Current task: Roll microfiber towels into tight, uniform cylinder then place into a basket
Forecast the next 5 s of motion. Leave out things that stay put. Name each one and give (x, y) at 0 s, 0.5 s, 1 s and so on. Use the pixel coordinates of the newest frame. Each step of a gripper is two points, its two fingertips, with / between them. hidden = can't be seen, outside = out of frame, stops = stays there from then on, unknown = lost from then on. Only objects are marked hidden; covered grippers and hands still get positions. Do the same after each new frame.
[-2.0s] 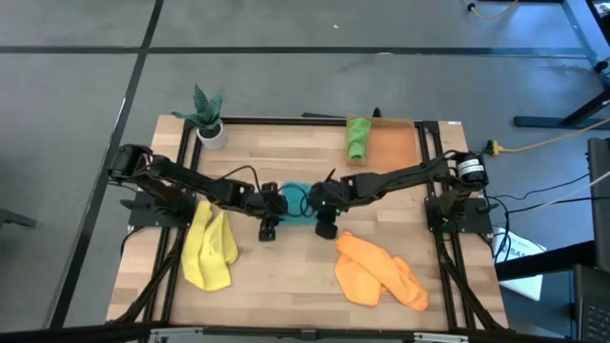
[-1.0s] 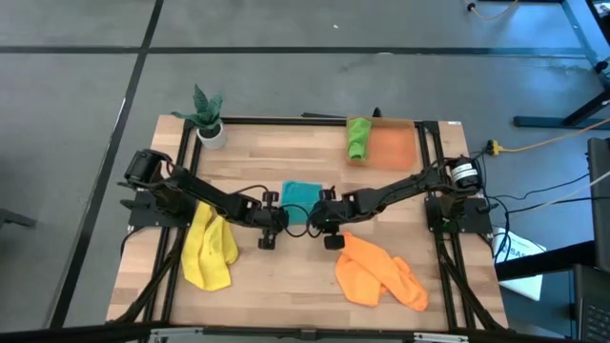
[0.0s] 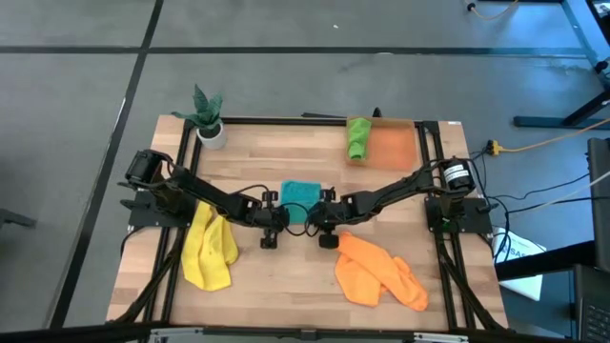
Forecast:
teal towel: (300, 203) (299, 205) (297, 209) (297, 209) (297, 210) (298, 211) (299, 204) (302, 197) (303, 195) (304, 189) (305, 189)
robot's left gripper: (283, 222)/(283, 223) (282, 225)/(282, 225) (280, 230)/(280, 230) (280, 231)/(280, 231) (279, 232)/(279, 232) (279, 229)/(279, 229) (281, 220)/(281, 220) (287, 205)/(287, 205) (286, 201)/(286, 201) (287, 198)/(287, 198) (289, 193)/(289, 193)
robot's right gripper: (316, 222)/(316, 219) (313, 224)/(313, 224) (313, 228)/(313, 227) (314, 227)/(314, 227) (314, 227)/(314, 227) (315, 231)/(315, 231) (317, 225)/(317, 225) (316, 217)/(316, 217) (318, 212)/(318, 212) (320, 202)/(320, 202) (322, 191)/(322, 191)

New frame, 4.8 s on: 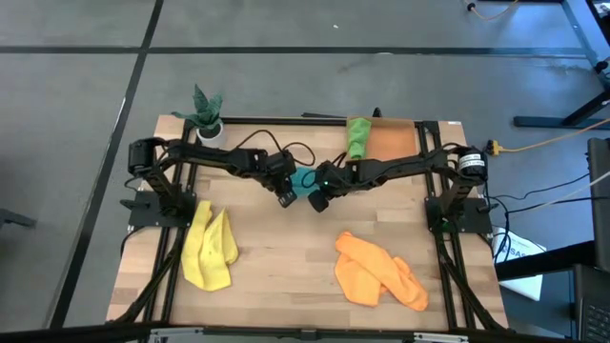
teal towel: (305, 182) (304, 199) (303, 223) (302, 219) (300, 225) (299, 231) (303, 224) (305, 221) (304, 215) (303, 211) (303, 209)
robot's left gripper: (290, 190)/(290, 190) (283, 211)/(283, 211) (285, 232)/(285, 232) (289, 217)/(289, 217) (281, 246)/(281, 246) (285, 242)/(285, 242) (287, 243)/(287, 243) (293, 227)/(293, 227) (290, 228)/(290, 228) (285, 223)/(285, 223) (285, 221)/(286, 222)
robot's right gripper: (322, 191)/(322, 191) (321, 212)/(321, 212) (323, 238)/(323, 238) (322, 218)/(322, 218) (323, 243)/(323, 243) (313, 238)/(314, 238) (322, 228)/(322, 228) (322, 230)/(322, 230) (321, 218)/(321, 218) stops

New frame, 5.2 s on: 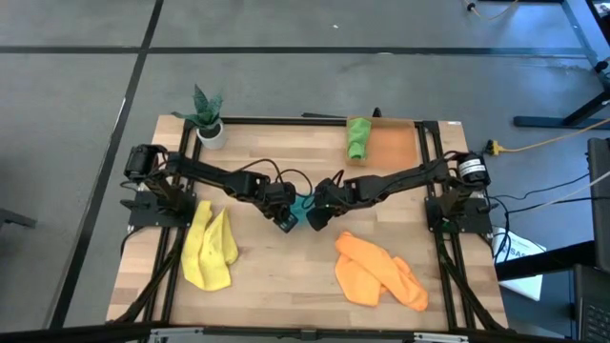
robot's left gripper: (284, 218)/(287, 221) (285, 215)/(287, 218) (284, 216)/(285, 220) (283, 227)/(283, 231) (281, 227)/(281, 232) (263, 232)/(263, 236) (249, 234)/(249, 239) (251, 229)/(251, 233) (254, 225)/(255, 229) (259, 212)/(260, 217) (260, 213)/(261, 217)
robot's right gripper: (318, 213)/(323, 209) (319, 208)/(324, 205) (321, 232)/(321, 226) (319, 238)/(318, 232) (316, 239)/(316, 235) (315, 241)/(313, 233) (319, 240)/(316, 230) (317, 237)/(314, 226) (316, 231)/(314, 221) (316, 228)/(316, 227) (318, 236)/(318, 236)

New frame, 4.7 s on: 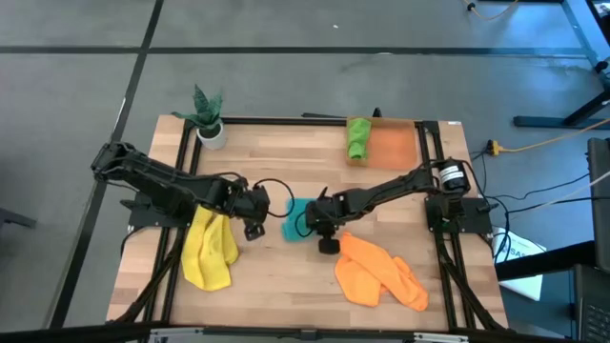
teal towel: (304, 219) (308, 217) (312, 214) (323, 212) (324, 211) (326, 207) (326, 199) stops
robot's left gripper: (259, 210)/(261, 214) (260, 213)/(261, 217) (261, 214)/(262, 218) (263, 214)/(264, 218) (267, 216)/(268, 220) (270, 220)/(271, 224) (269, 225)/(270, 229) stops
robot's right gripper: (318, 233)/(318, 233) (318, 234)/(318, 233) (317, 218)/(317, 218) (332, 211)/(332, 211) (331, 212)/(334, 209) (328, 210)/(336, 207) (329, 193)/(337, 190) (323, 190)/(327, 184) (322, 210)/(323, 201) stops

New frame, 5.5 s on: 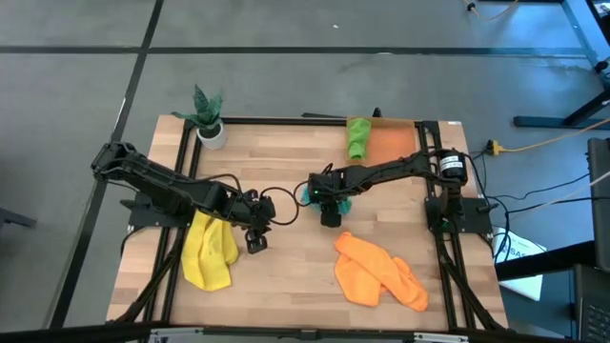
teal towel: (327, 199) (329, 199) (331, 197) (338, 183) (357, 161) (377, 140) (379, 137) (378, 139) (377, 140) stops
robot's left gripper: (269, 225)/(270, 230) (270, 226)/(270, 230) (270, 226)/(270, 230) (270, 226)/(270, 230) (271, 224)/(271, 228) (279, 210)/(280, 215) (279, 210)/(280, 214) (279, 201)/(280, 206) stops
robot's right gripper: (326, 210)/(327, 202) (327, 207)/(327, 206) (329, 196)/(330, 195) (333, 181)/(333, 180) (356, 157)/(357, 157) (374, 138)/(375, 137) (377, 125)/(378, 125) (377, 137)/(377, 137) (371, 138)/(372, 138) (366, 140)/(372, 139) (369, 129)/(378, 128)

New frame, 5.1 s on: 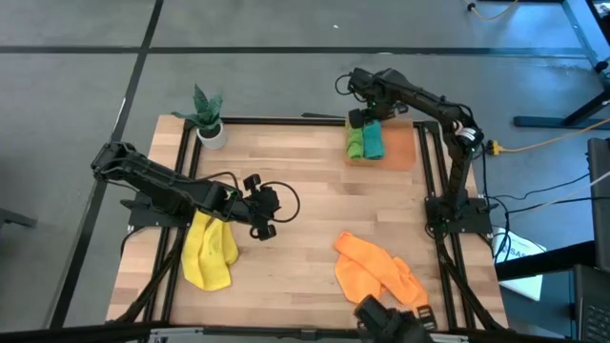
robot's left gripper: (279, 203)/(280, 207) (286, 208)/(287, 212) (313, 231)/(312, 236) (328, 242)/(327, 246) (330, 240)/(329, 245) (333, 238)/(333, 242) (334, 240)/(335, 244) (333, 248)/(333, 252) (333, 242)/(334, 246) stops
robot's right gripper: (373, 124)/(381, 122) (362, 143)/(370, 137) (362, 199)/(368, 190) (365, 216)/(371, 207) stops

